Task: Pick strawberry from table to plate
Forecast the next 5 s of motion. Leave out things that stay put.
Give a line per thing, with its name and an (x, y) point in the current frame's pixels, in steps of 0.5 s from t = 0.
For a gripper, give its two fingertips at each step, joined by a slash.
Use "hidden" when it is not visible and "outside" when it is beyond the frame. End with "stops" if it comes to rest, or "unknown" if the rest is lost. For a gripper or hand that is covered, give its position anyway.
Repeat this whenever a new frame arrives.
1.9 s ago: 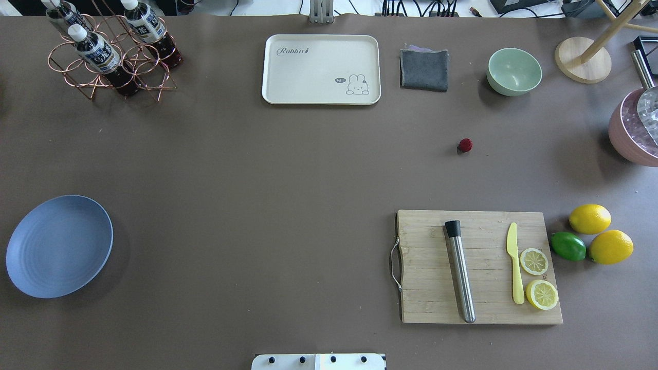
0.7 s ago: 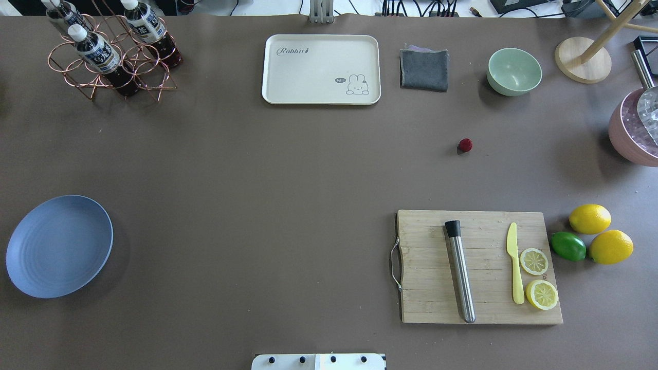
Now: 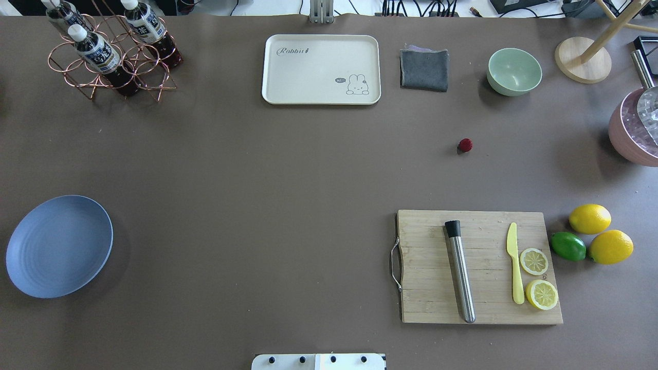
blue plate: (60, 247) (60, 247) (60, 247) (63, 245) (70, 241) (102, 229) (187, 198) (271, 167) (300, 170) (318, 178) (329, 184)
robot's left gripper: outside outside outside (19, 223)/(43, 229) (39, 229)/(48, 232) (70, 215)/(72, 215) (144, 159)/(145, 159) (229, 157)/(231, 157) (279, 178)/(283, 177) (233, 168)/(255, 163) (53, 129)/(83, 132)
robot's right gripper: outside outside outside outside outside outside (639, 164)/outside (551, 144)/(590, 143) (481, 138)/(519, 142) (458, 135)/(496, 137) (455, 135)/(491, 137)

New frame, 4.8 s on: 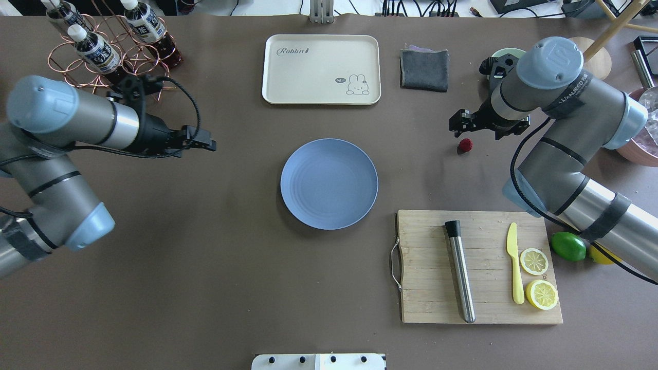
red strawberry: (465, 146) (465, 146) (465, 146) (465, 146) (465, 146) (465, 146) (465, 146) (444, 139) (413, 130) (355, 157) hidden
robot's left gripper: (125, 141)/(155, 139) outside outside outside outside outside outside outside outside outside outside
robot's right gripper: (456, 134)/(493, 136) (454, 141)/(488, 142) (454, 152)/(477, 152) (455, 153)/(474, 153) (458, 147)/(478, 147) (458, 145)/(477, 145) (458, 145)/(473, 145) (448, 138)/(460, 139) (407, 129)/(419, 132) (343, 159)/(355, 164) (332, 185)/(343, 190)

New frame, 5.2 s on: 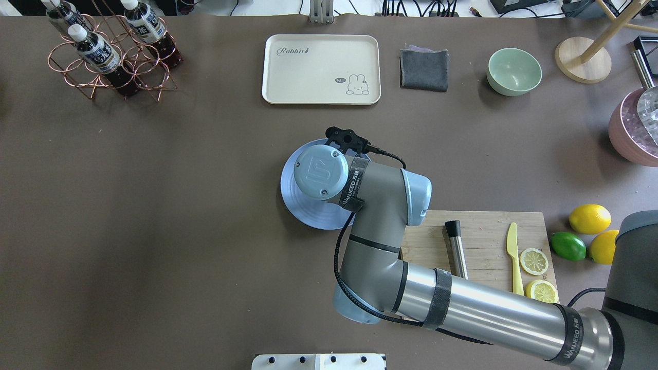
robot's right gripper: (331, 187)/(342, 192) (329, 189)/(341, 194) (320, 185)/(343, 194) (316, 155)/(352, 170) (386, 116)/(429, 124) (515, 98)/(560, 93) (645, 122)/outside outside outside stops

